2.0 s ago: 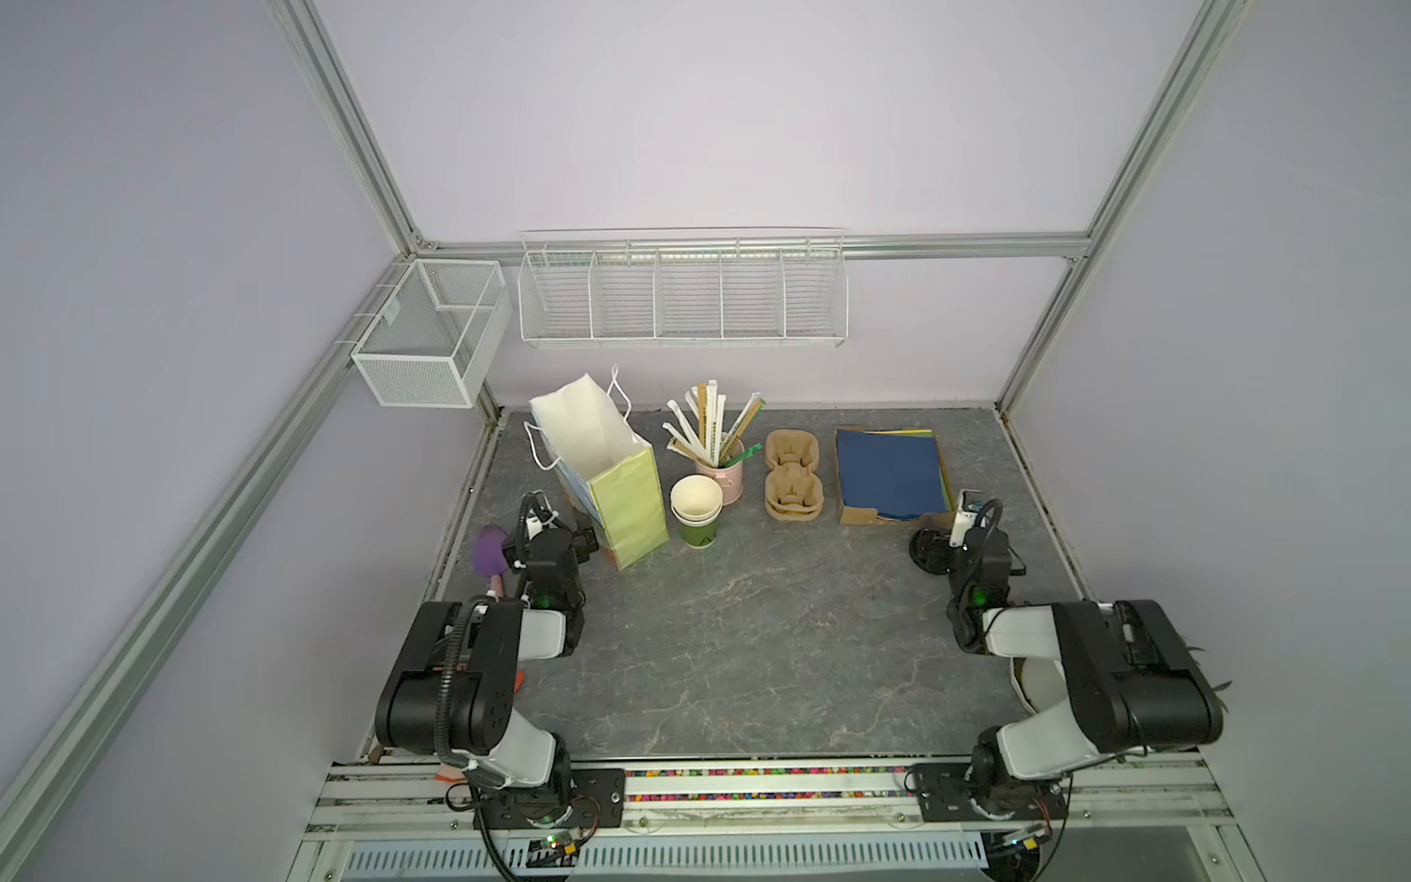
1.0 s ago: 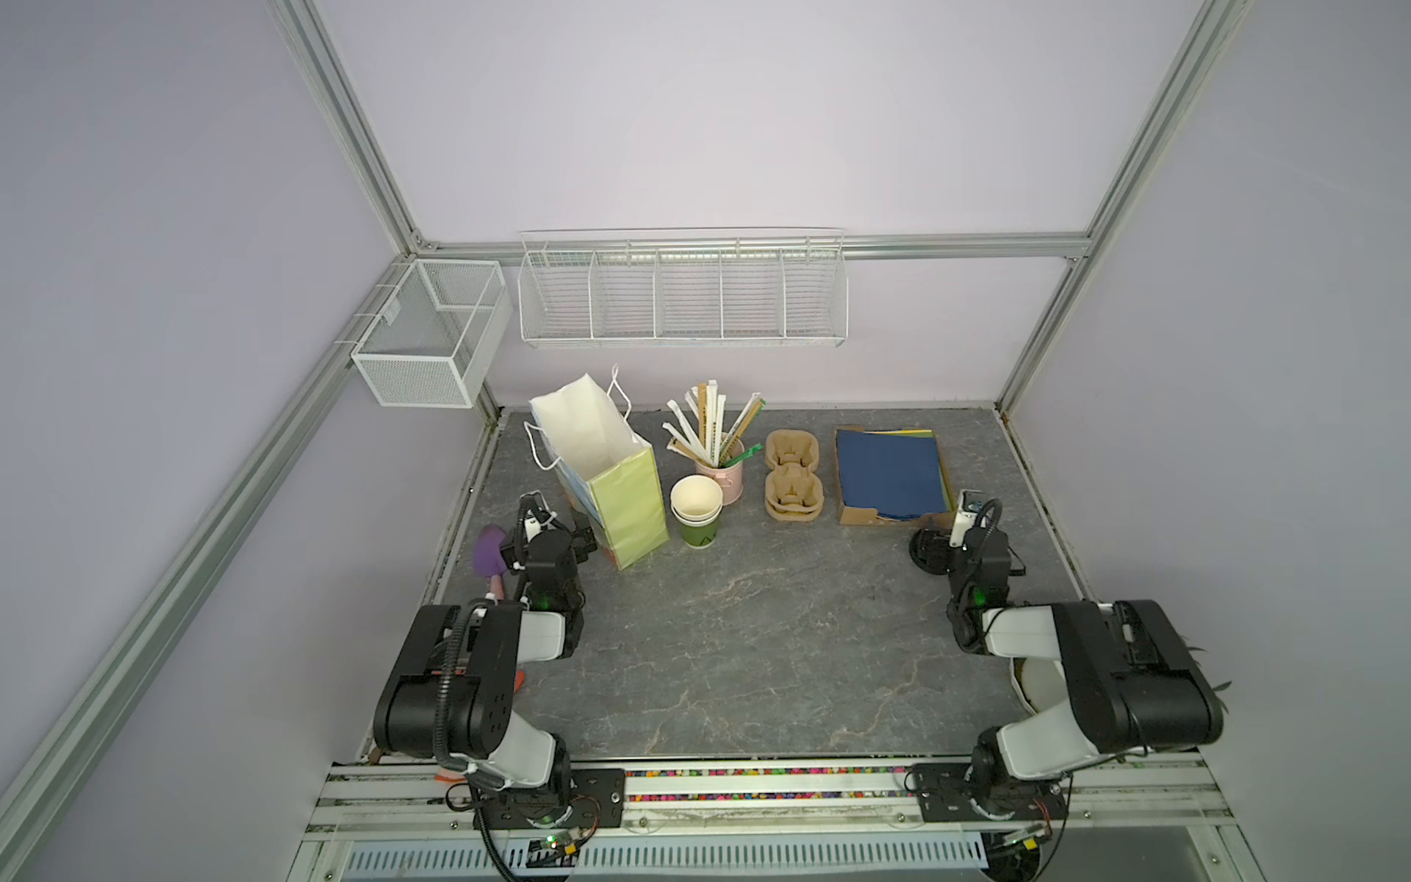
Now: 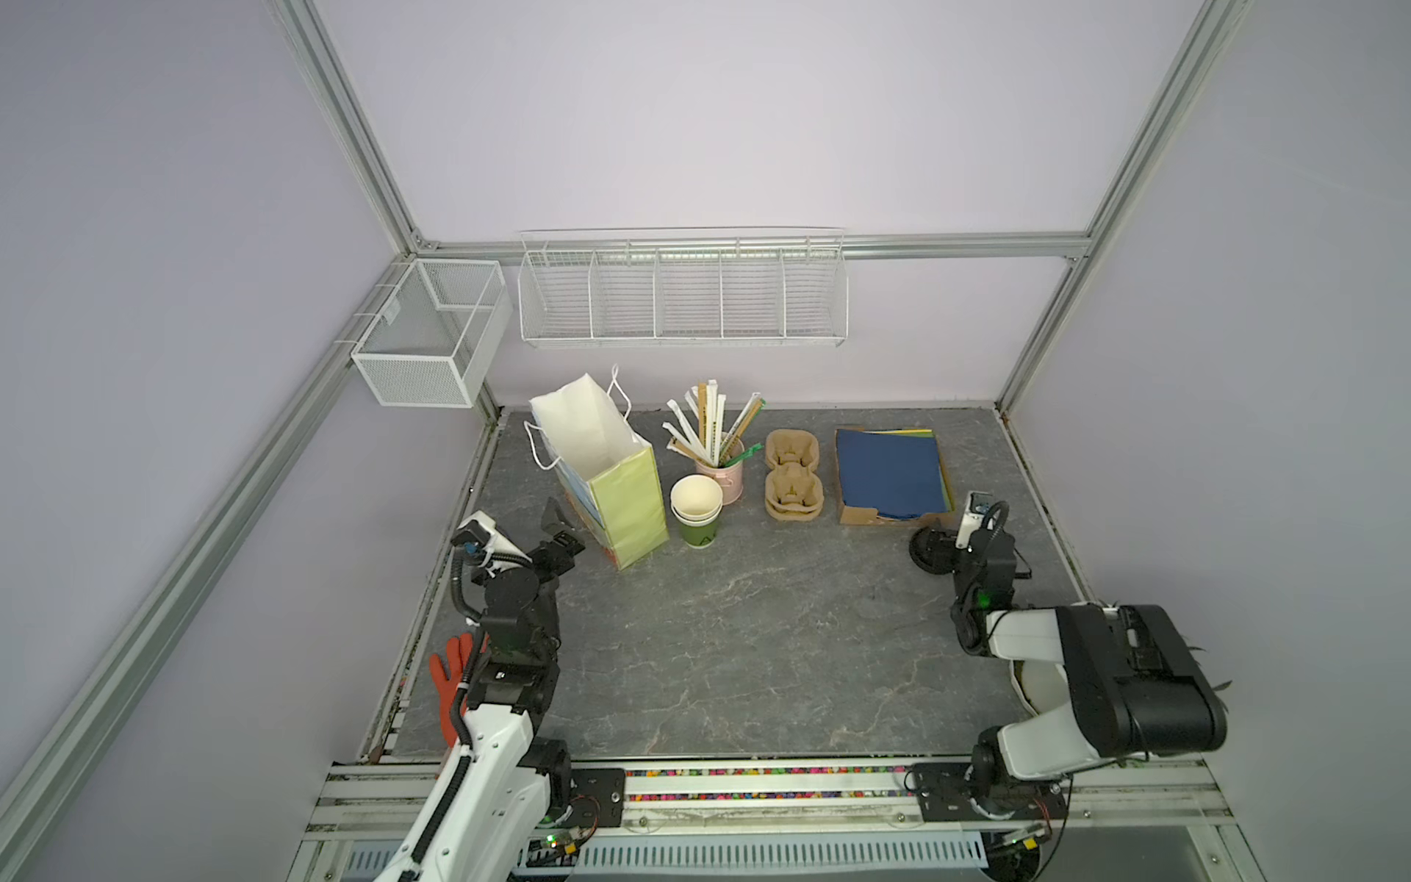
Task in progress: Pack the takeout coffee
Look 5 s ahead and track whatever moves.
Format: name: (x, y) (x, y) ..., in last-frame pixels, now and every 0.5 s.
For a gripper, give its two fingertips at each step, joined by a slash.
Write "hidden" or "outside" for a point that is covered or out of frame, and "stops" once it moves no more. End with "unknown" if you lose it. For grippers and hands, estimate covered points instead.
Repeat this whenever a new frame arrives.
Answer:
green paper cup: (697, 514) (697, 514) (697, 514) hidden hidden hidden hidden (708, 514) (718, 514) (740, 518) (752, 534)
black paper cup: (697, 507) (697, 507) (697, 507) hidden hidden hidden hidden (708, 507) (718, 509) (740, 513) (752, 527)
left gripper: (553, 507)/(582, 545) (570, 518)/(597, 548) (584, 492)/(605, 526) (622, 493)/(641, 520) (667, 502)/(684, 519) (704, 508)/(720, 517) (710, 503)/(725, 512) (712, 503)/(727, 512) (714, 497)/(728, 509) (721, 496)/(734, 514) (727, 511)/(741, 529)
right gripper: (928, 553)/(937, 531) (939, 513)/(942, 484) (933, 505)/(938, 469) (921, 525)/(924, 488) (909, 549)/(908, 513) (899, 570)/(894, 535) (895, 576)/(889, 540) (893, 577)/(887, 542) (877, 581)/(866, 545) (833, 573)/(818, 546) (795, 563)/(782, 542)

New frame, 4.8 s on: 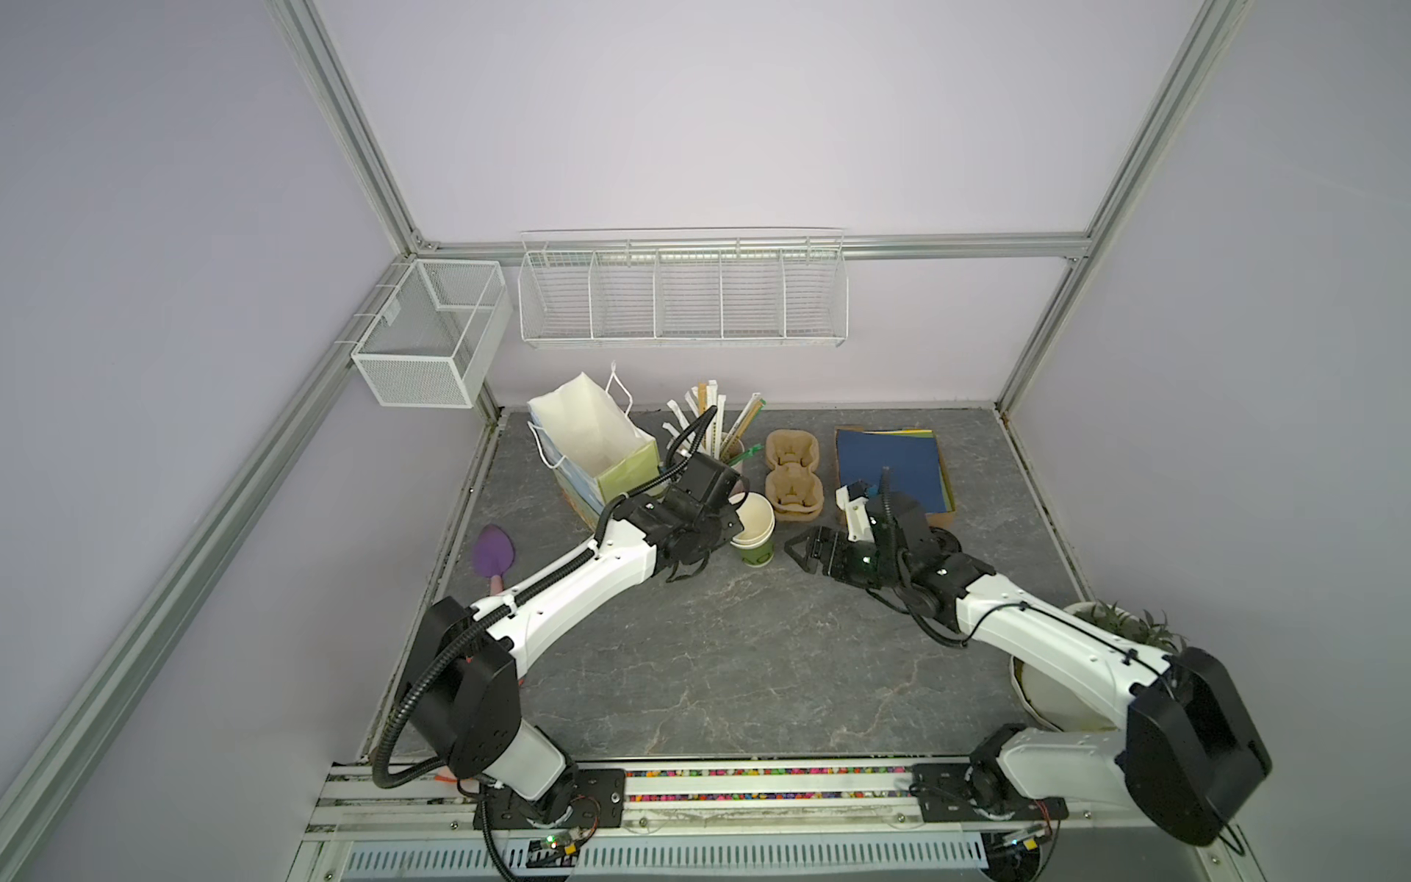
left gripper: (728, 509)/(741, 527) (725, 514)/(741, 531) (724, 513)/(738, 531) (722, 512)/(736, 531) (719, 512)/(734, 531) (717, 515)/(732, 535) (715, 514)/(728, 536) (710, 520)/(724, 542) (705, 528)/(720, 550) stops

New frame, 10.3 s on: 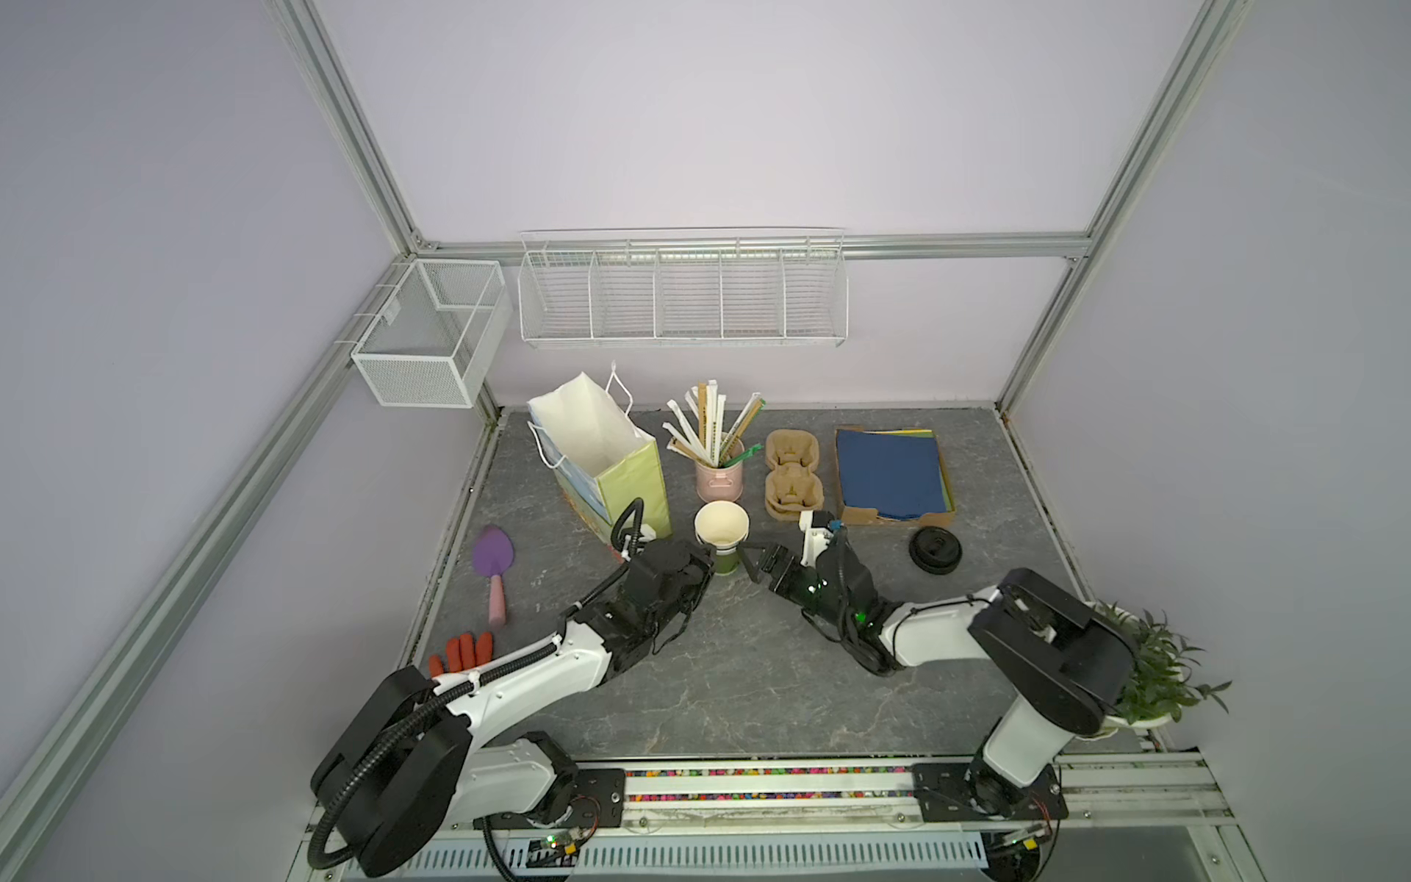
left gripper: (701, 542)/(717, 560) (698, 534)/(713, 557) (684, 553)/(699, 574) (678, 568)/(692, 590) (676, 571)/(690, 593) (675, 573)/(688, 595) (688, 558)/(701, 580) (695, 558)/(708, 580) (700, 551)/(713, 574) (686, 543)/(700, 567) (651, 541)/(666, 572)
right gripper: (754, 578)/(739, 547) (744, 537)/(738, 508) (753, 543)/(745, 509) (746, 533)/(737, 503) (744, 530)/(735, 505) (741, 527)/(732, 507) (743, 529)/(732, 509) (741, 536)/(730, 518) (746, 528)/(735, 511) (747, 526)/(736, 509) (747, 508)/(736, 493)

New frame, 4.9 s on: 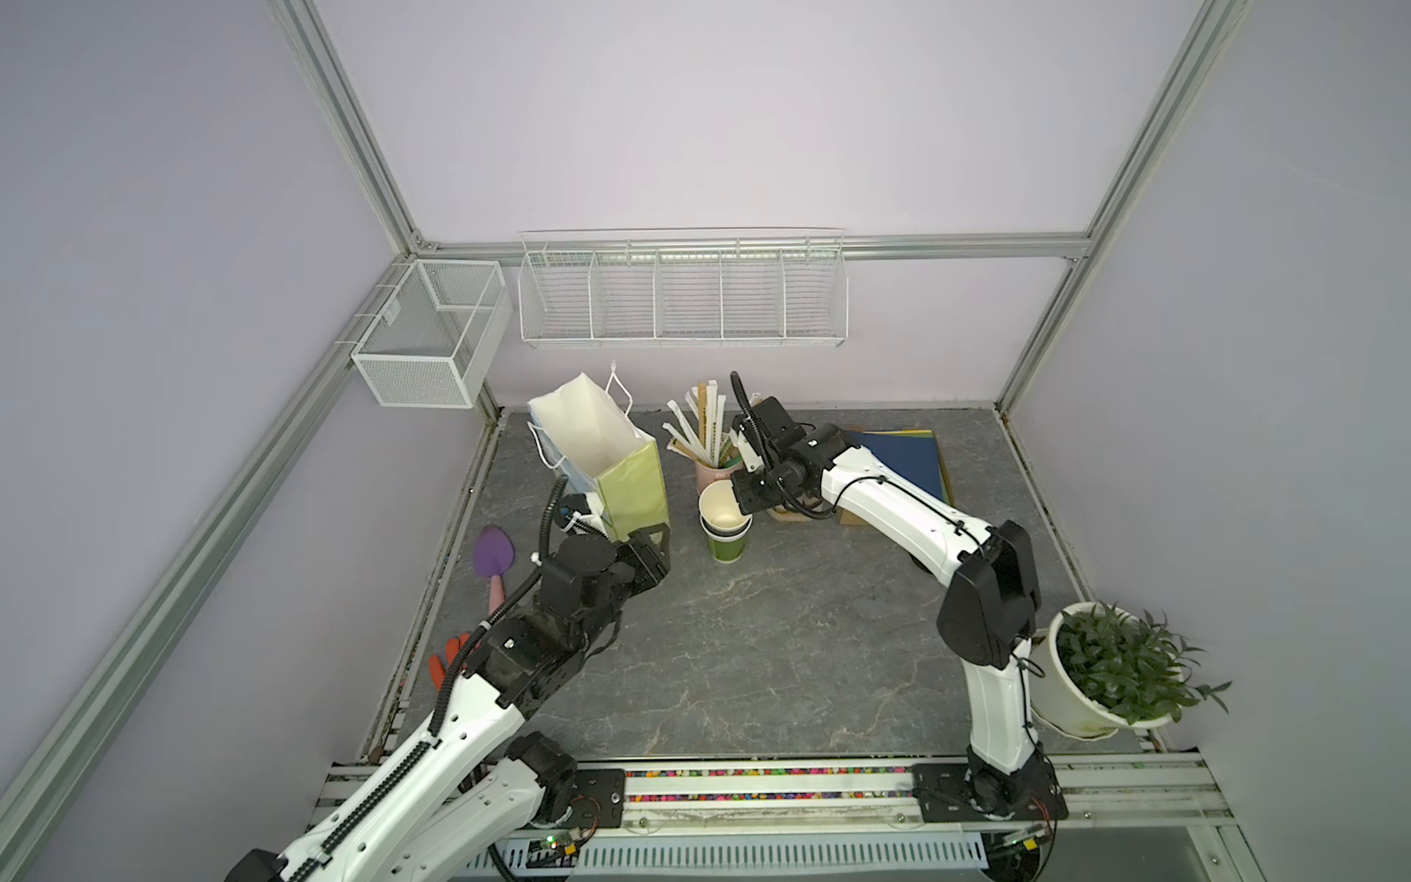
black paper cup: (725, 514) (721, 485) (760, 496) (801, 561) (819, 590) stops
left gripper: (653, 536)/(668, 567) (646, 560)/(657, 593) (650, 562)/(661, 595) (653, 565)/(664, 598) (657, 568)/(668, 601) (661, 568)/(672, 601) stops
right gripper: (747, 514)/(736, 498) (743, 485)/(734, 470) (787, 503)/(778, 485) (829, 569)/(821, 551) (847, 599)/(838, 582) (860, 578)/(854, 550) (894, 553)/(888, 520) (907, 556)/(898, 530) stops

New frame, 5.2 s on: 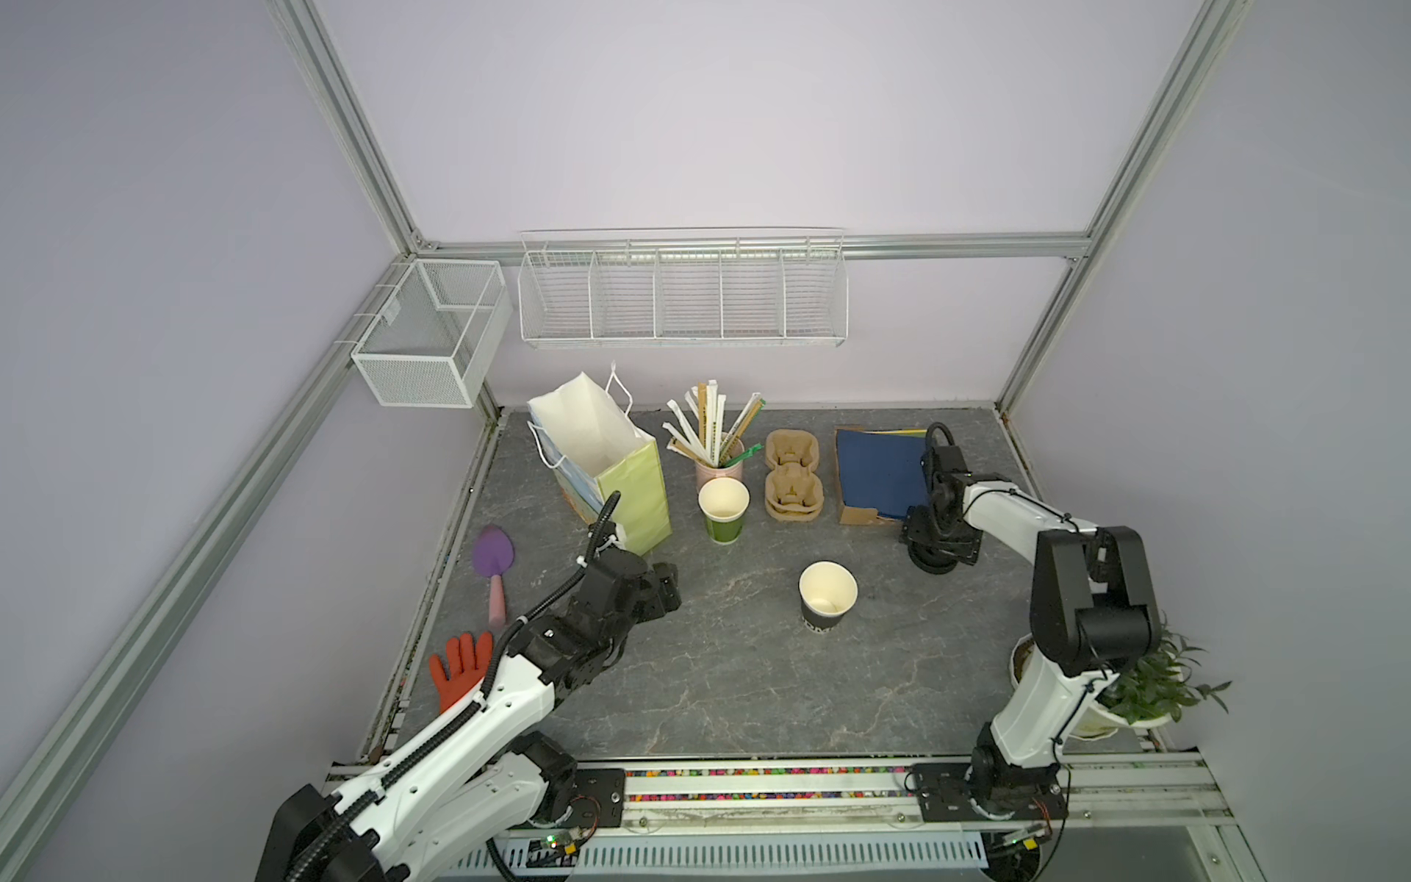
black cup lid: (935, 549) (930, 553) (929, 544) (896, 541) (840, 563) (827, 581) stops
right gripper: (913, 549)/(904, 527) (915, 553)/(906, 531) (915, 548)/(907, 525) (890, 552)/(883, 528) (843, 576)/(833, 552) (827, 592)/(815, 568) (827, 593)/(812, 568) (825, 596)/(809, 567) (822, 599)/(804, 568) (816, 602)/(799, 569) (811, 604)/(794, 571)

